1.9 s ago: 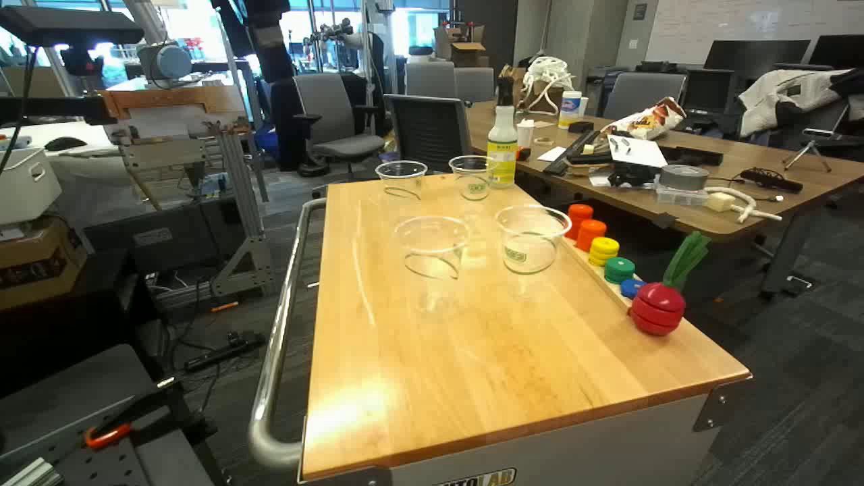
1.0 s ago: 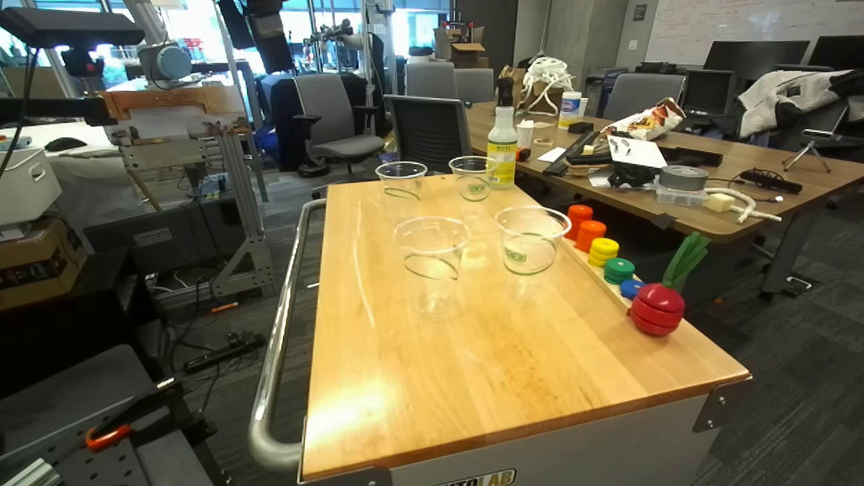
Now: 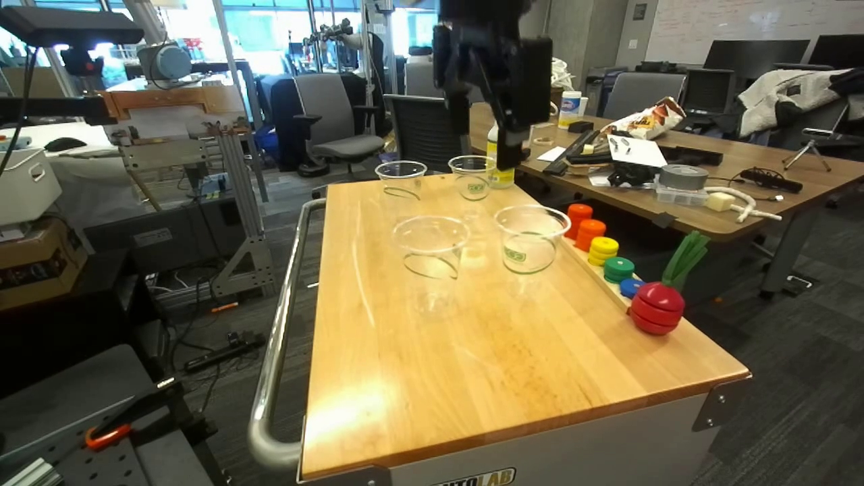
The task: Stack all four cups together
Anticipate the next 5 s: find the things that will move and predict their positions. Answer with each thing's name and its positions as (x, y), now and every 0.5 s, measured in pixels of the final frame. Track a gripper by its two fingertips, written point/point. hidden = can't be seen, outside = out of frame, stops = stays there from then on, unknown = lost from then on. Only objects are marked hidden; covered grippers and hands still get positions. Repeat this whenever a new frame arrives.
clear plastic cup: (529, 252) (529, 252) (529, 253) (526, 253) (524, 247) (524, 220) (494, 109) (438, 125) (433, 168) (431, 214) (432, 261)
gripper: (505, 167)/(460, 136) (557, 232)/(518, 194) (569, 259)/(532, 220) (546, 263)/(530, 244) (538, 249)/(536, 246) (534, 209)/(532, 206) (498, 82)/(497, 80) (437, 91)/(436, 88) (427, 164)/(427, 161) (431, 198)/(431, 194) (436, 221)/(433, 202)

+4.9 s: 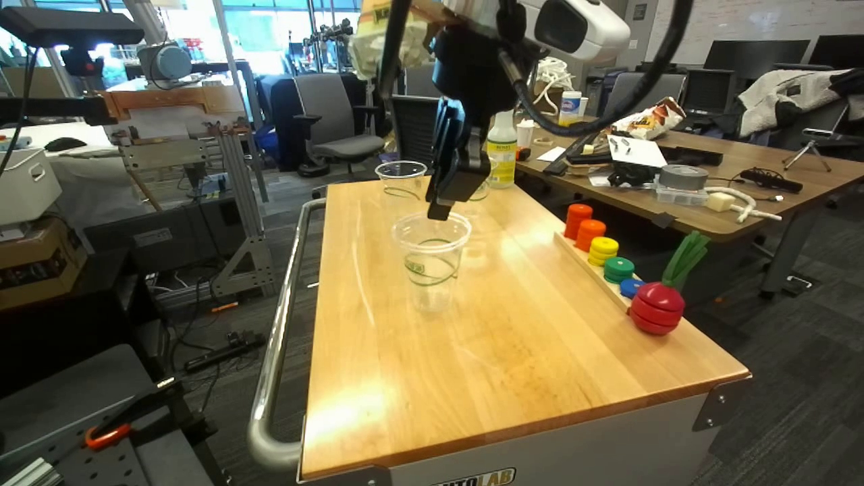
clear plastic cup: (432, 261) (432, 261) (432, 261) (441, 263) (450, 252) (452, 184) (458, 112) (480, 127) (486, 127) (481, 133) (479, 169)
clear plastic cup: (432, 265) (432, 265) (432, 265) (441, 268) (450, 258) (452, 189) (459, 117) (481, 131) (487, 131) (481, 137) (479, 172)
gripper: (435, 219)/(433, 204) (450, 257)/(437, 213) (446, 272)/(428, 229) (452, 291)/(443, 271) (462, 262)/(460, 258) (459, 172)/(458, 169) (469, 94)/(467, 93) (496, 118)/(493, 117) (501, 116)/(499, 115) (496, 123)/(493, 122) (498, 141)/(491, 138)

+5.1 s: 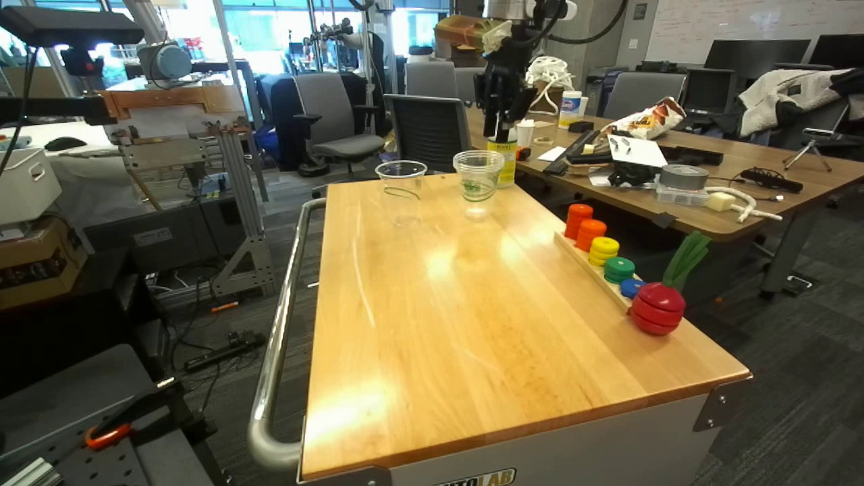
clear plastic cup: (478, 181) (481, 182) (481, 182) (478, 182) (481, 184) (482, 160) (465, 99) (430, 92) (401, 128) (386, 147) (396, 171)
clear plastic cup: (478, 184) (481, 185) (481, 185) (478, 185) (482, 187) (484, 162) (465, 103) (430, 96) (401, 132) (387, 151) (397, 174)
clear plastic cup: (478, 186) (481, 188) (481, 188) (478, 188) (482, 191) (484, 166) (465, 107) (430, 100) (401, 137) (387, 156) (398, 178)
gripper: (501, 143)/(489, 137) (519, 147)/(489, 134) (512, 169)/(481, 157) (497, 186)/(481, 178) (494, 180)/(491, 178) (495, 158)/(493, 156) (476, 87)/(475, 86) (441, 83)/(439, 82) (412, 128)/(411, 126) (390, 140)/(389, 138) (412, 168)/(410, 167)

